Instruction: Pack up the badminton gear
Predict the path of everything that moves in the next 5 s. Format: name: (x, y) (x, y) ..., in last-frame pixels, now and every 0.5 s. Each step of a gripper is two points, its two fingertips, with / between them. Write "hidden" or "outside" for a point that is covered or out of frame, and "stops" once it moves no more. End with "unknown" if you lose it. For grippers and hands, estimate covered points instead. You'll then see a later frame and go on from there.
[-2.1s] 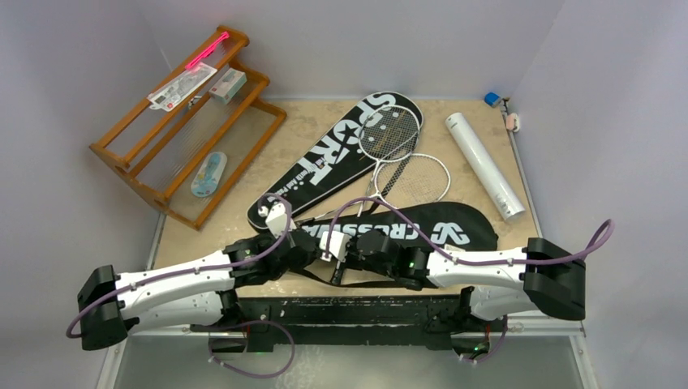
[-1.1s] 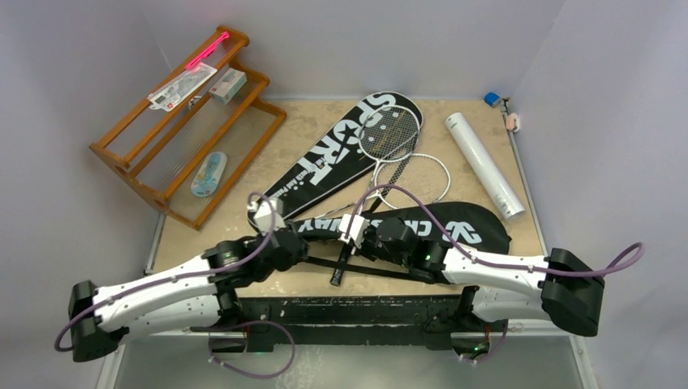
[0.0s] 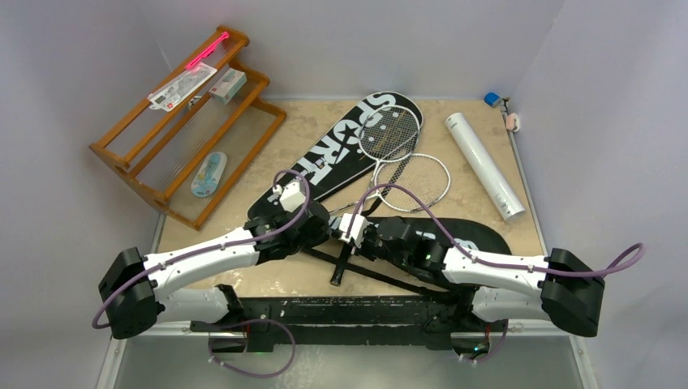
black CROSSWAY racket bag: (409, 246) (406, 251) (406, 251) (406, 252) (406, 254) (406, 256) (406, 256) (406, 256) (405, 250) (381, 221) (323, 178)
robot's left gripper: (322, 231)/(327, 229) (303, 226)/(304, 225) (270, 225)/(271, 224) (249, 225)/(254, 221) (281, 219)/(300, 218) (333, 245)/(347, 262) (358, 251)/(362, 280) (374, 252)/(372, 278) (380, 263)/(380, 265) (367, 214)/(367, 216) (292, 162)/(294, 163)
robot's right gripper: (346, 239)/(346, 239) (343, 237)/(343, 237) (346, 237)/(346, 237) (352, 239)/(352, 239) (342, 244)/(355, 221) (375, 222)/(400, 215) (405, 210)/(431, 212) (415, 209)/(440, 212) (418, 208)/(442, 211) (452, 189)/(475, 194) (454, 188)/(478, 192)

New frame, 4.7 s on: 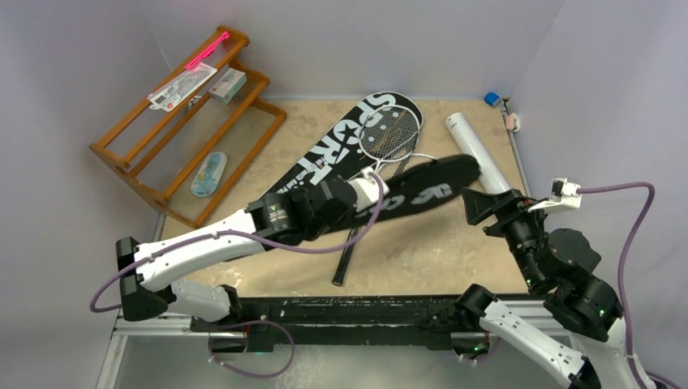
black CROSSWAY racket bag: (365, 203) (285, 155) (284, 157) (288, 156) (292, 156) (310, 171) (301, 162) (293, 161) (289, 163) stops
black SPORT racket bag: (341, 157) (341, 157) (341, 157) (341, 157) (342, 157) (364, 164) (371, 167) stops
white badminton racket with black grip: (372, 187) (372, 187) (372, 187) (372, 187) (372, 187) (396, 193) (405, 195) stops
white badminton racket with black grip: (358, 203) (358, 203) (358, 203) (358, 203) (358, 203) (383, 212) (393, 215) stops
robot's left gripper: (339, 197)/(340, 198) (269, 141)/(270, 142) (274, 154)/(275, 155) (281, 167)/(282, 168) (285, 174)/(285, 174) (316, 186)/(316, 187) (301, 179)/(302, 180) (275, 167)/(290, 175) (309, 144)/(333, 157) (310, 143)/(335, 155) (329, 156)/(351, 169)
robot's right gripper: (463, 186)/(487, 191) (422, 191)/(446, 194) (395, 205)/(417, 206) (391, 209)/(412, 210) (391, 210)/(412, 210) (391, 209)/(412, 210) (387, 210)/(407, 215) (387, 209)/(408, 215) (392, 213)/(412, 218) (394, 222)/(410, 225) (392, 228)/(403, 230)

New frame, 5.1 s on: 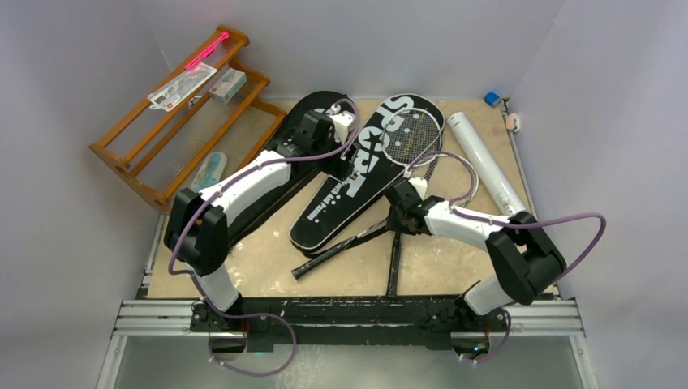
white badminton racket with black grip: (404, 196) (413, 193) (428, 190) (437, 194) (442, 197) (431, 213) (428, 218) (427, 218) (428, 212) (434, 203) (436, 204)
robot's left gripper: (330, 159)/(351, 172) (347, 176)/(366, 190) (355, 199)/(372, 216) (360, 202)/(361, 203) (355, 196)/(356, 197) (346, 177)/(347, 178) (344, 177)/(353, 184) (343, 184)/(353, 191) (341, 188)/(351, 197) (347, 189)/(360, 201) (358, 193)/(372, 207)
robot's right gripper: (391, 225)/(402, 228) (403, 222)/(404, 223) (428, 205)/(429, 206) (441, 207)/(442, 207) (450, 197)/(451, 197) (443, 203)/(457, 205) (412, 229)/(435, 234) (418, 219)/(429, 223) (422, 220)/(422, 220) (432, 211)/(432, 211) (434, 212)/(434, 212)

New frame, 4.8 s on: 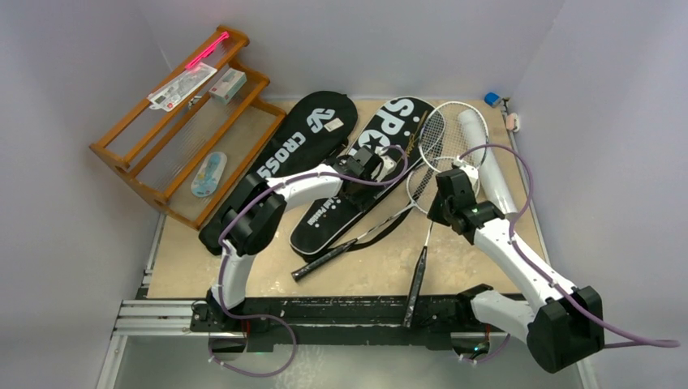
white badminton racket with black grip: (436, 203) (436, 204) (436, 202) (438, 202) (433, 220) (422, 254) (423, 261) (426, 266) (416, 264) (403, 245) (395, 228)
robot's left gripper: (353, 193)/(366, 206) (362, 190)/(376, 203) (360, 199)/(373, 212) (366, 206)/(367, 206) (354, 185)/(355, 185) (348, 181)/(349, 181) (350, 182)/(351, 183) (350, 182)/(351, 183) (350, 182)/(351, 182) (353, 182)/(354, 183) (350, 182)/(363, 192)
robot's right gripper: (434, 212)/(434, 212) (434, 213)/(434, 213) (434, 210)/(434, 210) (436, 210)/(436, 210) (431, 225)/(431, 225) (420, 253)/(420, 253) (414, 252)/(414, 252) (423, 266)/(424, 266) (416, 263)/(416, 263) (399, 239)/(399, 239) (392, 226)/(392, 226)

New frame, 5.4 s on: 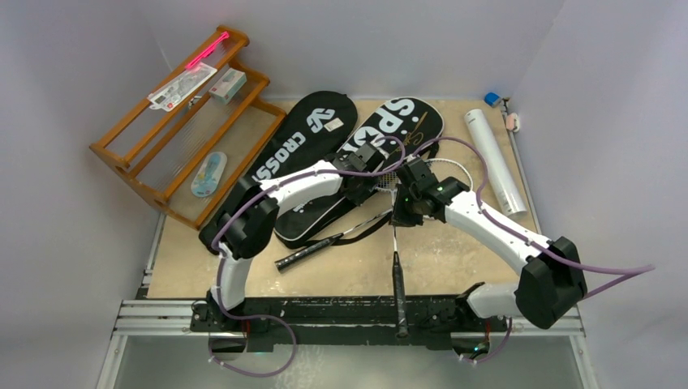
white badminton racket with black grip: (394, 224) (389, 216) (375, 196) (374, 191) (374, 192) (374, 192) (372, 177) (375, 170) (376, 167) stops
white badminton racket with black grip: (383, 213) (384, 214) (385, 215) (388, 216) (389, 216) (389, 216) (391, 213) (397, 208) stops
robot's left gripper: (340, 186)/(355, 198) (350, 190)/(351, 191) (357, 188)/(358, 189) (356, 188)/(357, 188) (356, 193)/(357, 194) (357, 195)/(358, 196) (359, 197)/(360, 198) (364, 192)/(365, 193) (369, 193)/(370, 194) (376, 191)/(377, 192) (369, 189)/(370, 189)
robot's right gripper: (392, 222)/(392, 223) (387, 216)/(387, 216) (373, 196)/(373, 196) (365, 190)/(376, 195) (366, 235)/(382, 239) (356, 270)/(364, 272) (347, 247)/(353, 249) (353, 231)/(359, 233) (349, 228)/(355, 229) (347, 227)/(352, 228) (339, 220)/(350, 221)

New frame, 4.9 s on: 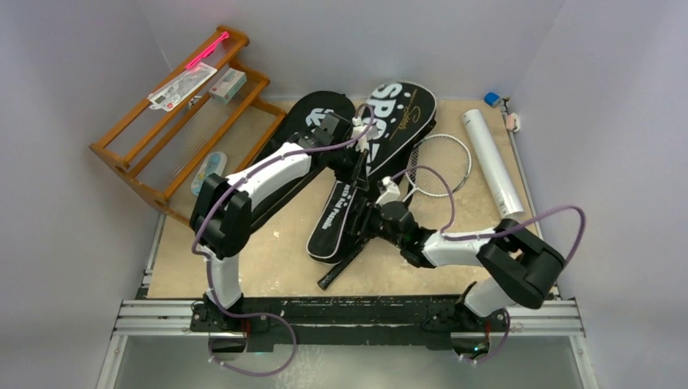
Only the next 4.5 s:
white badminton racket with black grip: (402, 206) (400, 219) (394, 217) (393, 217) (393, 217) (390, 215) (400, 225) (410, 238) (403, 249) (397, 247)
robot's left gripper: (368, 189)/(369, 189) (352, 187)/(353, 188) stops
robot's right gripper: (339, 219)/(351, 220) (361, 199)/(380, 205) (394, 210)/(404, 216) (388, 207)/(395, 212) (387, 208)/(396, 215) (387, 213)/(387, 213) (403, 202)/(403, 202) (414, 231)/(414, 231) (406, 241)/(406, 241) (401, 237)/(401, 237)

